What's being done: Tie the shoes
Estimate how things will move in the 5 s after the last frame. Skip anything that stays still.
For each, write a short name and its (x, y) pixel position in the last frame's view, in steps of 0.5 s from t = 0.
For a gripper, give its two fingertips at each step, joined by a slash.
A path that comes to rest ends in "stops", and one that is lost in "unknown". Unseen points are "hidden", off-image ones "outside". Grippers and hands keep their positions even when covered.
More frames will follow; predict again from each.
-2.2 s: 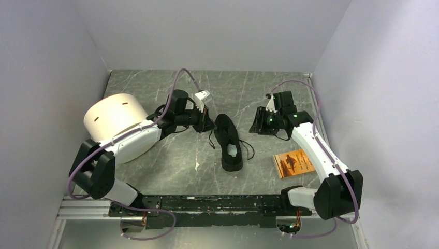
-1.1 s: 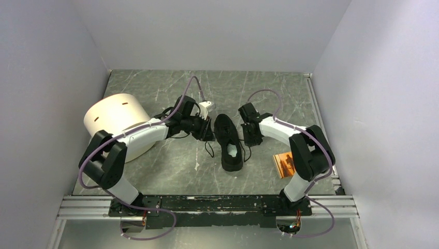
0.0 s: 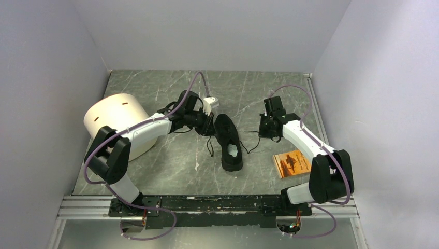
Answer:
robot's left gripper: (216, 134)/(217, 134) (223, 132)/(223, 132) (220, 134)/(220, 134) (221, 136)/(221, 136) (218, 140)/(218, 140) (227, 131)/(227, 131) (228, 132)/(228, 132) (227, 131)/(227, 132) (227, 131)/(227, 131) (227, 132)/(227, 132) (224, 136)/(224, 136)
robot's right gripper: (261, 135)/(261, 135) (240, 100)/(240, 100) (216, 108)/(216, 108) (211, 106)/(211, 106) (199, 138)/(205, 140) (222, 122)/(230, 119) (208, 152)/(211, 142) (207, 152)/(206, 141) (210, 152)/(209, 141) (204, 148)/(204, 148) (197, 140)/(197, 140)

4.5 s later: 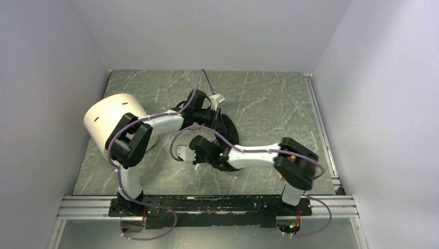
robot's left gripper: (227, 131)/(227, 132) (224, 136)/(224, 136) (225, 135)/(225, 135) (225, 135)/(225, 135) (224, 135)/(224, 135) (224, 135)/(224, 135) (223, 134)/(224, 134) (223, 139)/(223, 139) (222, 143)/(222, 143) (218, 152)/(219, 153) (217, 126)/(225, 136)
robot's right gripper: (203, 148)/(203, 148) (198, 139)/(198, 139) (238, 132)/(238, 132) (261, 145)/(261, 145) (241, 127)/(256, 123) (233, 145)/(239, 137) (236, 141)/(236, 141) (236, 141)/(237, 141) (236, 140)/(236, 140) (236, 142)/(236, 142) (237, 145)/(237, 145)

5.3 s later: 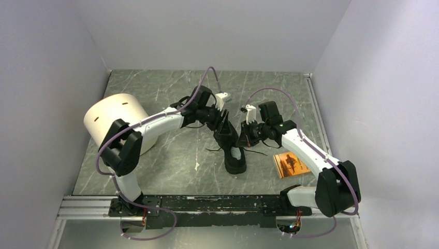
robot's left gripper: (227, 130)/(232, 134) (226, 139)/(228, 141) (228, 140)/(228, 140) (228, 139)/(229, 140) (227, 140)/(229, 142) (229, 140)/(230, 141) (228, 138)/(229, 138) (229, 136)/(229, 136) (228, 137)/(228, 137) (229, 135)/(230, 135) (231, 136)/(231, 136)
robot's right gripper: (237, 144)/(237, 144) (236, 143)/(236, 143) (234, 142)/(234, 142) (233, 141)/(233, 141) (233, 143)/(233, 143) (232, 143)/(232, 143) (231, 137)/(236, 136) (230, 134)/(232, 134) stops

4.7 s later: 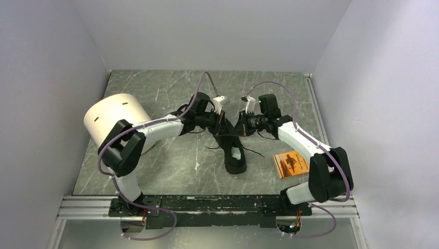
robot's left gripper: (231, 133)/(231, 133) (233, 137)/(233, 137) (233, 136)/(233, 136) (233, 135)/(233, 135) (233, 134)/(233, 134) (234, 134)/(234, 134) (233, 134)/(233, 134) (223, 131)/(226, 134) (218, 132)/(222, 135) (221, 132)/(222, 132) (215, 141)/(215, 141)
robot's right gripper: (230, 134)/(230, 134) (224, 135)/(224, 135) (237, 121)/(242, 119) (237, 132)/(239, 129) (234, 136)/(235, 132) (232, 137)/(233, 132) (232, 136)/(232, 136) (233, 136)/(233, 136) (233, 136)/(233, 136) (234, 136)/(234, 136) (239, 134)/(239, 134)

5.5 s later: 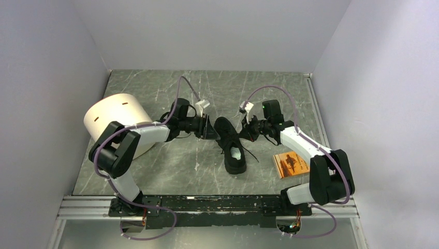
robot's left gripper: (217, 136)/(220, 138) (219, 137)/(221, 137) (216, 143)/(216, 143) (211, 153)/(211, 153) (210, 155)/(210, 155) (205, 154)/(205, 154) (204, 153)/(204, 153) (202, 152)/(202, 152) (200, 150)/(200, 150) (188, 145)/(198, 147) (179, 108)/(193, 114)
robot's right gripper: (238, 135)/(238, 135) (238, 135)/(238, 135) (239, 132)/(239, 132) (242, 136)/(242, 136) (249, 136)/(249, 136) (252, 139)/(252, 139) (254, 142)/(254, 142) (255, 141)/(255, 141) (255, 140)/(255, 140) (261, 120)/(274, 127) (271, 103)/(290, 111)

